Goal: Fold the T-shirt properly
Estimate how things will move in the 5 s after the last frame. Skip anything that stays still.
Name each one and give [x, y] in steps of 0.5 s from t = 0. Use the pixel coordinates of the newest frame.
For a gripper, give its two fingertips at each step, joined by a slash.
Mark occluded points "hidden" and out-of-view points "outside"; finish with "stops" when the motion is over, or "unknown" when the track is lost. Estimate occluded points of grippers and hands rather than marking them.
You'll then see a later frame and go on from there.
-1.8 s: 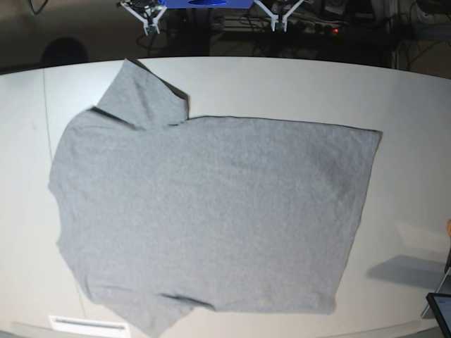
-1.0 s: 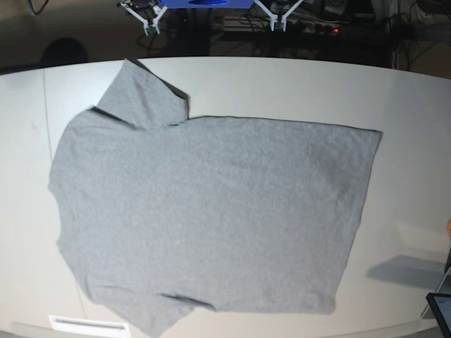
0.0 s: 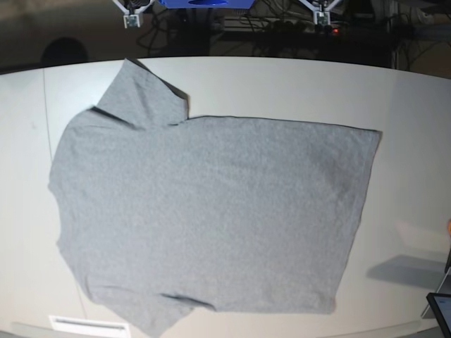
robot's left gripper: [314, 11]/[314, 11] [343, 16]/[343, 16] [372, 58]/[372, 58] [402, 81]/[402, 81] [401, 78]/[401, 78] [400, 76]/[400, 76] [400, 79]/[400, 79] [403, 81]/[403, 81] [404, 86]/[401, 86] [410, 108]/[392, 115] [403, 110]/[383, 127]
robot's right gripper: [147, 11]/[147, 11] [115, 10]/[115, 10] [109, 38]/[109, 38] [132, 70]/[127, 70] [132, 81]/[113, 75] [125, 82]/[107, 74] [138, 79]/[121, 70] [137, 82]/[125, 75] [131, 80]/[130, 80] [131, 80]/[130, 80] [135, 81]/[134, 80]

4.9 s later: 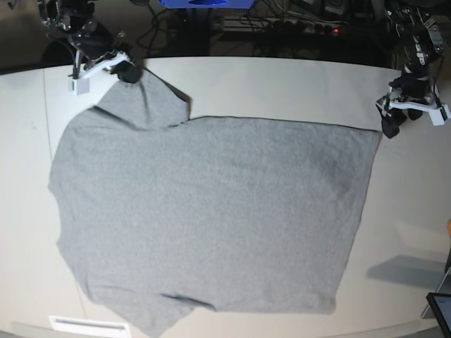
grey T-shirt: [202, 207] [202, 207] [202, 207] [202, 207] [202, 207] [206, 205] [210, 204] [211, 208] [211, 217] [210, 225] [207, 230]
robot's left gripper: [406, 116]/[385, 131] [389, 124]/[371, 141] [367, 144]/[348, 160] [348, 147]/[342, 153] [345, 142]/[344, 142] [347, 140]/[347, 140] [362, 148]/[362, 148] [354, 151]/[353, 151] [353, 152]/[352, 152] [359, 174]/[358, 174] [361, 196]/[361, 196]
robot's right gripper: [135, 81]/[134, 80] [132, 81]/[131, 81] [132, 81]/[131, 80] [132, 81]/[131, 81] [132, 82]/[131, 82] [130, 84]/[129, 83] [121, 109]/[120, 109] [112, 140]/[111, 139] [87, 167]/[86, 166] [91, 184]/[90, 184] [89, 197]/[88, 197]

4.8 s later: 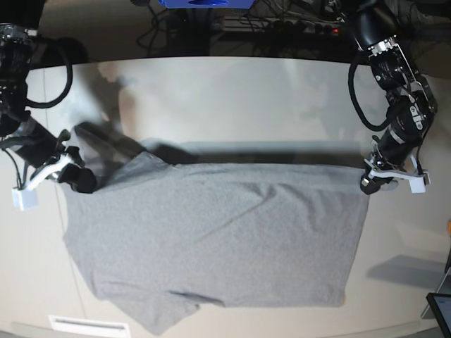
robot's left gripper: [361, 189]/[361, 189] [361, 200]/[361, 201] [361, 204]/[361, 204] [355, 213]/[354, 214] [340, 220]/[339, 220] [348, 218]/[347, 218] [364, 213]/[345, 224] [363, 180]/[340, 185] [361, 163]/[337, 167] [363, 161]/[339, 165] [365, 157]/[341, 160]
robot's right gripper: [91, 190]/[90, 189] [107, 200]/[106, 200] [103, 220]/[102, 220] [110, 223]/[109, 223] [107, 228]/[105, 228] [116, 225]/[115, 225] [115, 225]/[97, 224] [104, 189]/[85, 187] [124, 146]/[109, 139] [125, 136]/[114, 127] [114, 156]/[105, 141]

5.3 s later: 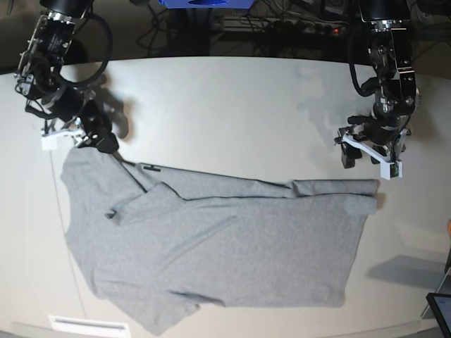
robot's left gripper: [366, 158]/[342, 161] [366, 157]/[342, 161] [366, 157]/[342, 160] [365, 154]/[341, 157] [364, 151]/[340, 154] [364, 151]/[340, 154] [364, 151]/[340, 154] [364, 151]/[340, 154] [364, 151]/[340, 154] [364, 152]/[340, 155] [373, 151]/[349, 156]
robot's right gripper: [112, 150]/[107, 134] [108, 160]/[105, 151] [106, 159]/[106, 158] [97, 174]/[97, 174] [94, 184]/[94, 184] [88, 191]/[88, 191] [88, 187]/[88, 186] [82, 202]/[77, 192] [132, 191]/[122, 183] [158, 188]/[145, 174] [160, 200]/[147, 186]

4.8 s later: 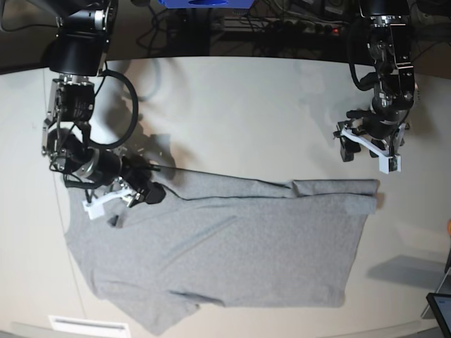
robot's left gripper: [364, 151]/[340, 154] [388, 147]/[365, 152] [388, 144]/[365, 149] stops
robot's right gripper: [159, 198]/[146, 184] [161, 196]/[149, 181] [165, 204]/[153, 190] [183, 196]/[180, 193] [180, 195]/[179, 194] [158, 200]/[151, 191] [159, 196]/[150, 183] [157, 203]/[147, 189] [164, 203]/[156, 191] [162, 200]/[161, 199] [179, 220]/[178, 219]

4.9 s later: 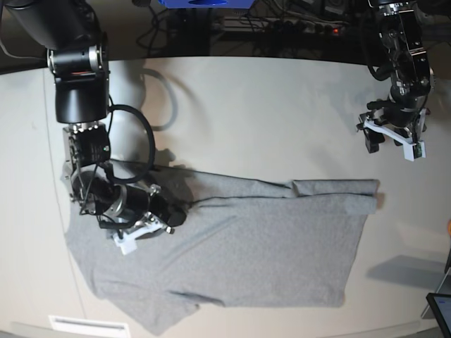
robot's left gripper: [388, 141]/[365, 146] [388, 138]/[365, 144] [387, 139]/[365, 144] [387, 137]/[365, 143] [387, 138]/[364, 144] [386, 138]/[363, 144] [394, 164]/[371, 171] [400, 161]/[369, 177] [386, 181]/[367, 195] [376, 185]/[361, 200] [376, 190]/[361, 204]
robot's right gripper: [180, 221]/[179, 220] [171, 235]/[170, 235] [170, 237]/[169, 237] [185, 235]/[184, 234] [173, 247]/[170, 245] [178, 248]/[166, 241] [148, 215]/[136, 208] [143, 176]/[128, 171] [142, 162]/[127, 158] stops

